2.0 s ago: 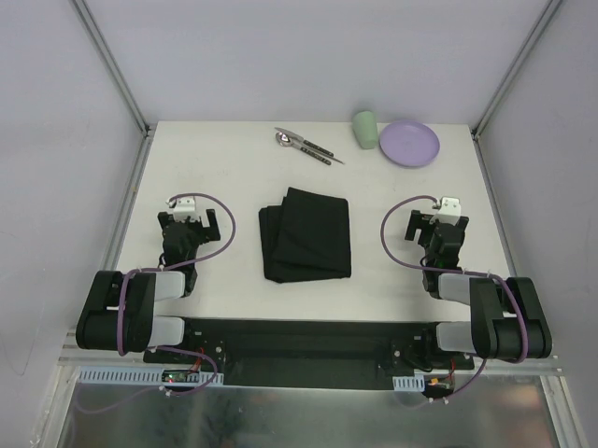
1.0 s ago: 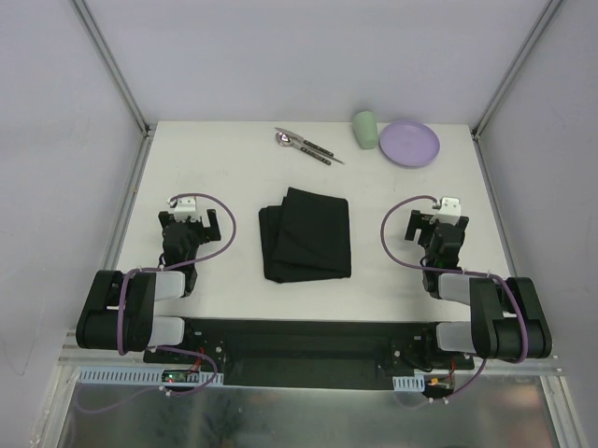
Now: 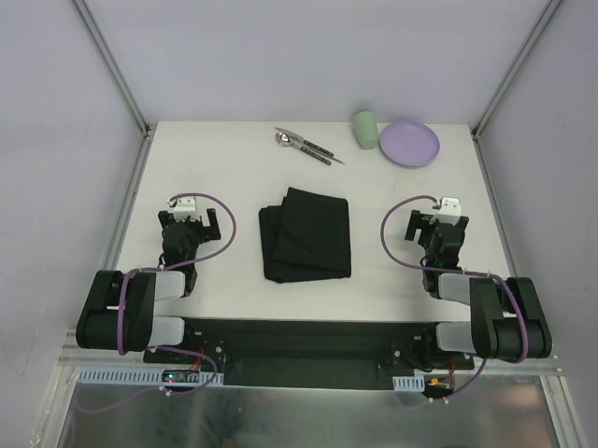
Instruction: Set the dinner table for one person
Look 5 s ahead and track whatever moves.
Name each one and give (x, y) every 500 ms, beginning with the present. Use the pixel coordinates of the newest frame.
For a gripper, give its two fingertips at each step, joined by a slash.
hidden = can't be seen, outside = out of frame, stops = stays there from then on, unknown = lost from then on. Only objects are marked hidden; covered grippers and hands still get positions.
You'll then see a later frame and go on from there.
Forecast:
robot's left gripper: (181, 217)/(213, 216) (181, 217)/(213, 216) (181, 217)/(213, 216) (176, 202)/(209, 196) (225, 198)/(258, 197) (231, 229)/(261, 226) (230, 230)/(262, 227) (222, 232)/(254, 227) (220, 239)/(252, 235) (199, 241)/(230, 231) (201, 245)/(231, 235)
robot's right gripper: (415, 219)/(445, 223) (415, 219)/(445, 223) (430, 186)/(463, 195) (398, 210)/(433, 213) (384, 230)/(418, 228) (365, 245)/(398, 239) (367, 232)/(402, 227) (371, 233)/(405, 227) (354, 241)/(386, 231) (305, 246)/(327, 222) (277, 263)/(295, 236)

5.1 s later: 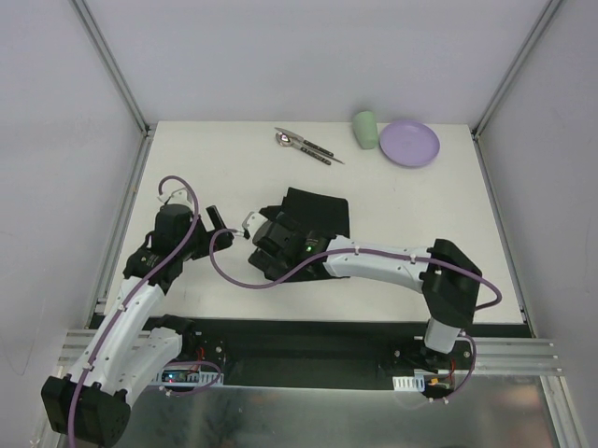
black cloth placemat: (306, 237) (306, 238) (306, 238) (311, 240) (315, 242) (327, 243) (331, 244) (332, 249) (332, 254) stops
robot's left gripper: (201, 245)/(231, 235) (200, 246)/(231, 236) (199, 247)/(230, 237) (201, 245)/(231, 235) (203, 246)/(233, 236) (204, 247)/(235, 237) (209, 245)/(240, 235) (214, 240)/(243, 232) (216, 240)/(245, 232) (269, 237)/(290, 226) (305, 232)/(322, 217)
robot's right gripper: (277, 264)/(295, 237) (278, 269)/(293, 244) (287, 254)/(287, 254) (313, 223)/(313, 223) (362, 231)/(362, 231) (395, 244)/(395, 244) (409, 248)/(409, 248) (393, 251)/(393, 251) (366, 260)/(366, 260) (369, 263)/(369, 263) (373, 262)/(373, 262)

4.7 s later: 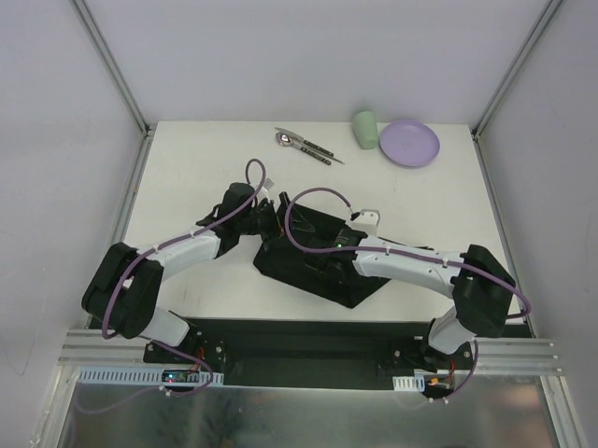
robot's left gripper: (295, 241)/(313, 228) (315, 229)/(332, 214) (319, 233)/(330, 226) (317, 235)/(327, 229) (321, 228)/(327, 224) (324, 227)/(325, 227) (323, 228)/(324, 228) (310, 241)/(310, 241) (284, 252)/(284, 252) (278, 260)/(279, 260) (278, 260)/(278, 260)
robot's right gripper: (373, 262)/(373, 262) (372, 263)/(372, 263) (372, 263)/(372, 263) (371, 264)/(371, 264) (369, 265)/(369, 265) (369, 265)/(369, 265) (362, 263)/(379, 266) (371, 252)/(394, 258) (395, 257)/(418, 265) (409, 257)/(431, 267) (406, 236)/(425, 247)

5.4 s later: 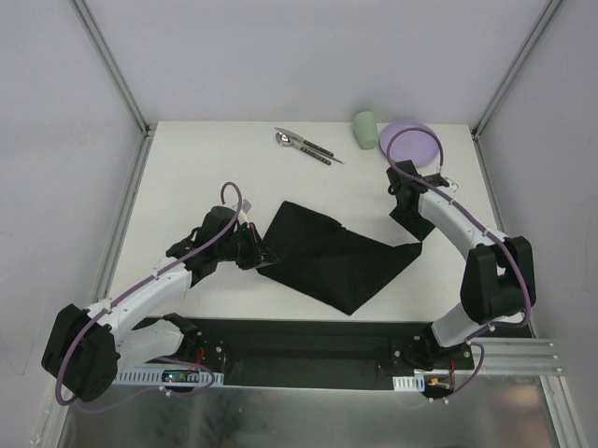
black cloth placemat: (331, 259) (331, 259) (331, 259) (331, 259) (331, 259) (331, 259) (331, 259) (330, 257) (339, 233) (339, 202) (331, 190)
robot's left gripper: (277, 259)/(278, 259) (277, 260)/(277, 260) (277, 261)/(277, 260) (277, 261)/(278, 261) (276, 260)/(277, 260) (275, 259)/(276, 259) (275, 260)/(275, 260) (273, 258)/(274, 258) (274, 204)/(275, 204) (257, 153)/(258, 153) (239, 123)/(239, 123)
robot's right gripper: (405, 224)/(420, 236) (414, 232)/(427, 245) (413, 243)/(426, 255) (408, 233)/(421, 245) (403, 236)/(416, 247) (403, 241)/(416, 252) (411, 251)/(411, 251) (417, 244)/(417, 244) (444, 219)/(444, 219) (442, 183)/(442, 183) (440, 152)/(440, 152)

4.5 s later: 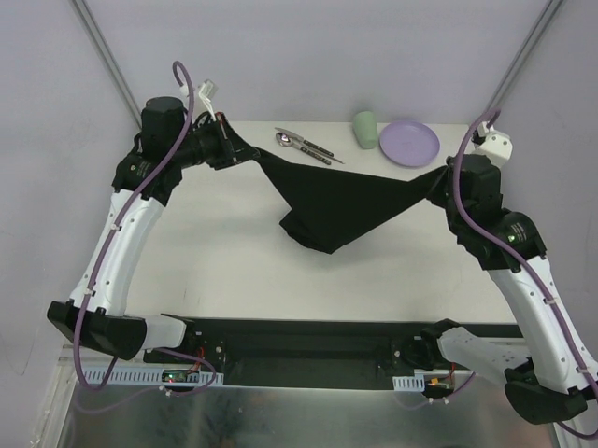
black cloth placemat: (338, 199) (331, 190) (323, 180) (321, 176) (313, 176) (311, 185) (309, 195) (307, 223) (305, 251) (311, 263) (315, 278)
robot's left gripper: (256, 150)/(256, 150) (238, 122)/(239, 122) (227, 114)/(228, 114) (213, 104)/(214, 104) (186, 102)/(186, 103) (167, 114)/(168, 114) (163, 111)/(164, 112) (210, 153)/(211, 153) (234, 212)/(235, 212) (247, 247)/(248, 247) (248, 298)/(248, 298)
robot's right gripper: (442, 179)/(442, 179) (440, 151)/(440, 151) (446, 137)/(446, 137) (453, 124)/(453, 124) (452, 122)/(452, 122) (465, 125)/(465, 125) (464, 125)/(464, 125) (428, 167)/(428, 167) (410, 231)/(410, 231) (409, 278)/(409, 278) (403, 313)/(403, 313)

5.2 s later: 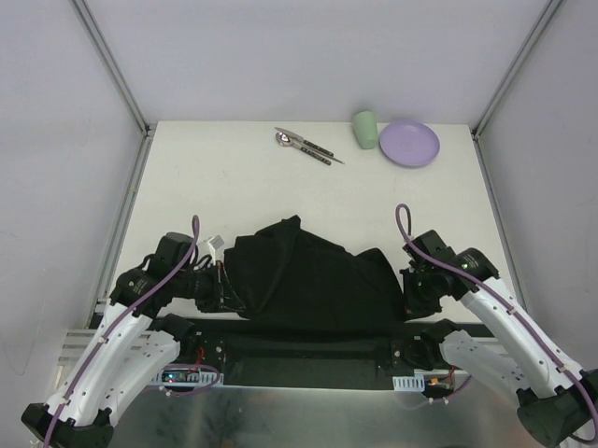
robot's left gripper: (245, 307)/(245, 307) (242, 318)/(242, 318) (241, 318)/(242, 318) (229, 313)/(255, 305) (222, 301)/(250, 293) (228, 285)/(248, 277) (233, 250)/(252, 243) (223, 236)/(243, 230) (230, 243)/(250, 237) (244, 248)/(245, 248) (256, 244)/(257, 244)
robot's right gripper: (403, 318)/(403, 318) (400, 328)/(403, 328) (385, 311)/(414, 312) (380, 304)/(409, 305) (378, 301)/(406, 301) (375, 297)/(403, 297) (377, 296)/(405, 296) (378, 296)/(407, 296) stops

